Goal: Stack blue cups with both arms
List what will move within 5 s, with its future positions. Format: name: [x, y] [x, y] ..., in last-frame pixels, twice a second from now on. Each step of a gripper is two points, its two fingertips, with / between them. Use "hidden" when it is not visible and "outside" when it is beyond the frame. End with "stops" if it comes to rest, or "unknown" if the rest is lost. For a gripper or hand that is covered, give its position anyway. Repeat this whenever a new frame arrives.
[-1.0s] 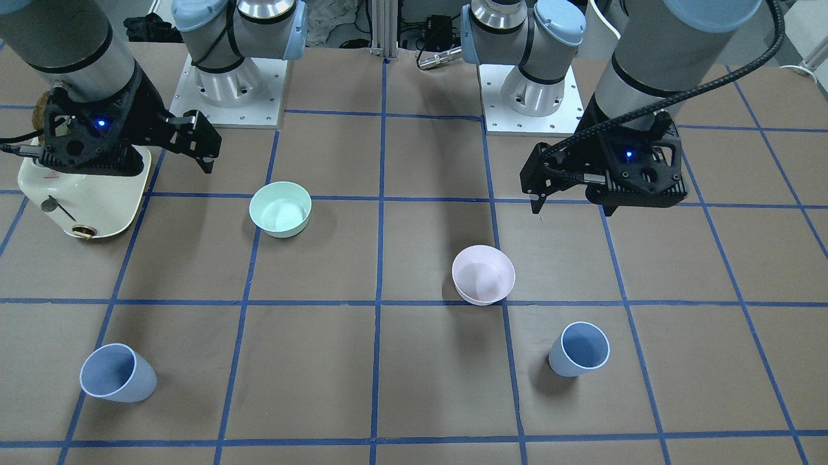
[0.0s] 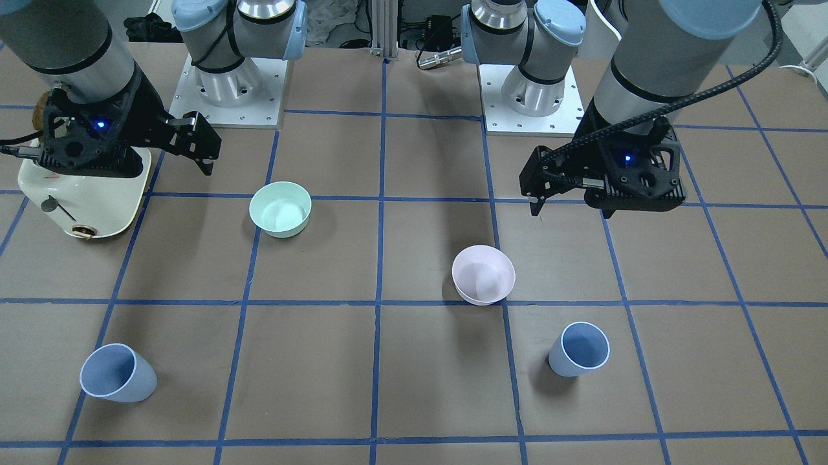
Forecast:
blue cup: [118, 373] [118, 373] [118, 373] [118, 373] [118, 373] [118, 371] [118, 370] [116, 355] [114, 332] [133, 314] [201, 304]
blue cup: [578, 349] [578, 349] [578, 349] [578, 349] [571, 349] [538, 348] [505, 347] [465, 336] [420, 320] [386, 309] [378, 310]
robot's left gripper: [600, 214]/[535, 211] [600, 215]/[536, 213] [596, 266]/[535, 261] [595, 337]/[539, 333] [581, 340]/[534, 337] [561, 342]/[556, 342] [516, 340]/[513, 340] [411, 315]/[408, 314] [378, 305]/[375, 304] [368, 300]/[361, 299] [400, 285]/[353, 282]
robot's right gripper: [208, 171]/[143, 167] [200, 178]/[134, 174] [156, 239]/[89, 232] [107, 329]/[39, 326] [96, 359]/[33, 359] [111, 366]/[55, 366] [102, 368]/[88, 368] [86, 365]/[83, 365] [74, 340]/[70, 340] [102, 313]/[99, 313] [168, 306]/[165, 306]

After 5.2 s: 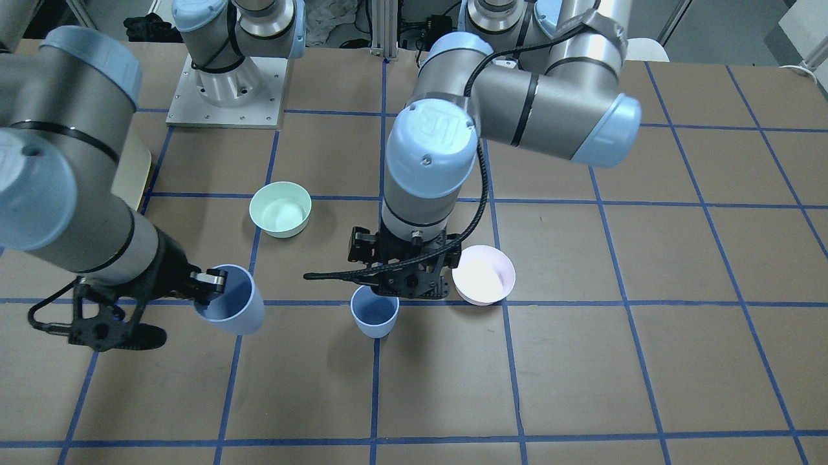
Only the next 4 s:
blue cup: [230, 300] [323, 273] [355, 273] [376, 279] [378, 286] [374, 292] stops
robot's left gripper: [430, 271]/[373, 267] [533, 223]/[471, 217] [584, 189]/[522, 185] [591, 193]/[528, 190] stops
robot's right gripper: [207, 297]/[204, 297] [299, 269]/[296, 269] [344, 257]/[341, 257] [355, 271]/[352, 271] [359, 278]/[352, 277] [368, 280]/[325, 277] [305, 276]/[242, 267] [260, 228]/[194, 223] [229, 187]/[163, 180]

